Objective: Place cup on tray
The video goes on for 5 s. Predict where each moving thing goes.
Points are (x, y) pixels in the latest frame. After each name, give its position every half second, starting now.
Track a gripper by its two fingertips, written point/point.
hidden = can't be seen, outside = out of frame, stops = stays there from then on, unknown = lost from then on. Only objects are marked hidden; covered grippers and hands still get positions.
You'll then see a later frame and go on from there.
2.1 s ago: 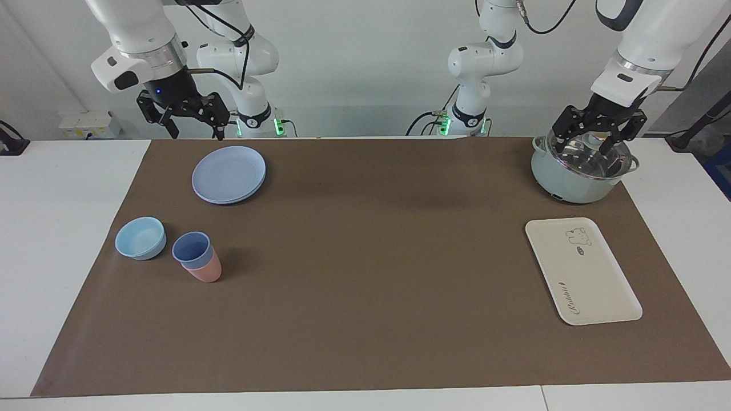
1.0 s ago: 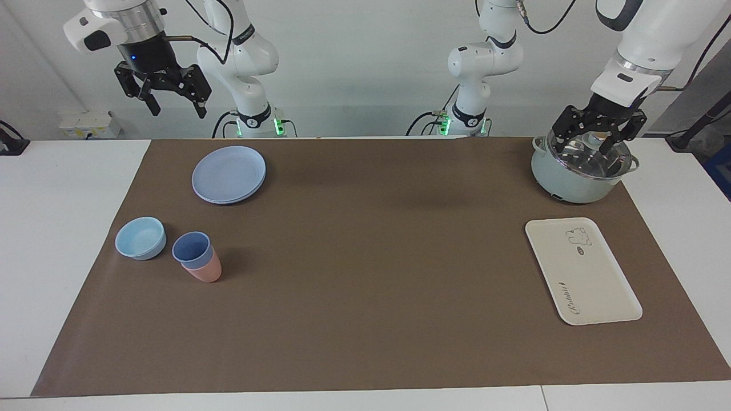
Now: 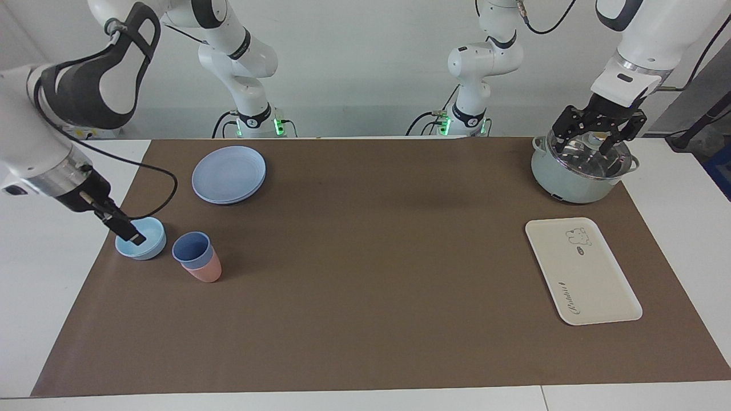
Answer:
blue cup: (198, 256) (198, 256) (198, 256) (198, 256) (199, 255) (216, 248) (276, 227) (329, 215) (378, 196) (392, 192) (394, 191)
pink cup: (202, 263) (202, 263) (202, 263) (202, 263) (203, 262) (217, 257) (274, 239) (325, 227) (372, 210) (386, 205) (388, 204)
robot's left gripper: (562, 149)/(603, 151) (562, 149)/(603, 151) (562, 149)/(603, 151) (562, 149)/(603, 151) (558, 149)/(599, 151) (556, 149)/(596, 152) (542, 153)/(581, 153) (498, 157)/(536, 155) (471, 160)/(505, 158) (422, 168)/(454, 169) (406, 174)/(435, 174)
robot's right gripper: (126, 232)/(140, 254) (146, 258)/(150, 286) (170, 264)/(173, 294) (195, 258)/(195, 288) (206, 252)/(205, 281) (225, 251)/(223, 274) (273, 234)/(279, 255) (331, 219)/(337, 241) (372, 201)/(376, 224) (387, 197)/(390, 221) (388, 197)/(391, 220)

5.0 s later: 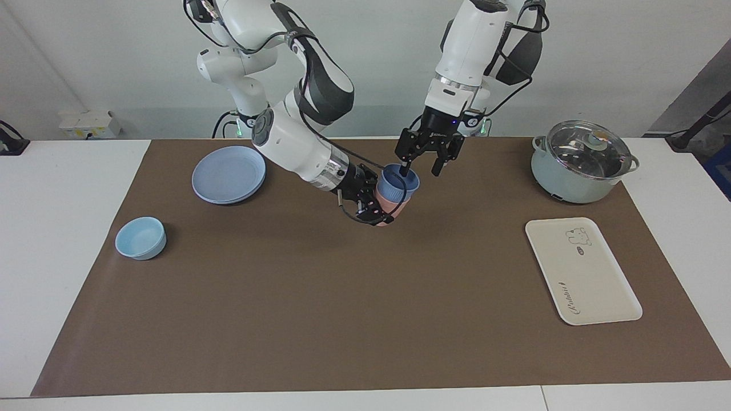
blue cup: (394, 191) (395, 190) (408, 180) (463, 176) (556, 203) (592, 244) (579, 248) stops
pink cup: (388, 204) (388, 204) (388, 204) (363, 212) (295, 234) (238, 252) (230, 258) (228, 258) (226, 259) stops
robot's left gripper: (406, 174)/(435, 174) (407, 180)/(416, 180) (418, 175)/(419, 175) (487, 157)/(489, 157) (586, 188)/(588, 188) (609, 237)/(611, 237) (596, 242)/(599, 242) (592, 242)/(616, 238) (584, 211)/(622, 214) (530, 188)/(568, 195) (510, 172)/(548, 176)
robot's right gripper: (388, 197)/(391, 220) (389, 197)/(392, 220) (388, 199)/(391, 222) (372, 208)/(373, 232) (305, 229)/(297, 257) (253, 245)/(242, 270) (243, 252)/(233, 277) (240, 253)/(230, 277) (238, 254)/(228, 278) (221, 254)/(207, 280) (185, 240)/(186, 262)

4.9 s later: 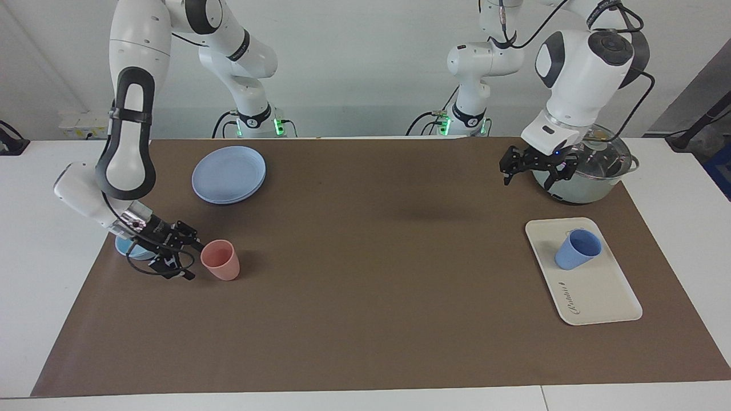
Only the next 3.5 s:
robot's left gripper: (506, 177)/(544, 181) (537, 138)/(578, 141) (543, 145)/(583, 149) (547, 154)/(588, 158) stops
robot's right gripper: (191, 245)/(188, 268) (181, 211)/(202, 225) (204, 186)/(233, 193) (166, 162)/(205, 167) (160, 151)/(200, 156) (165, 142)/(204, 147) stops

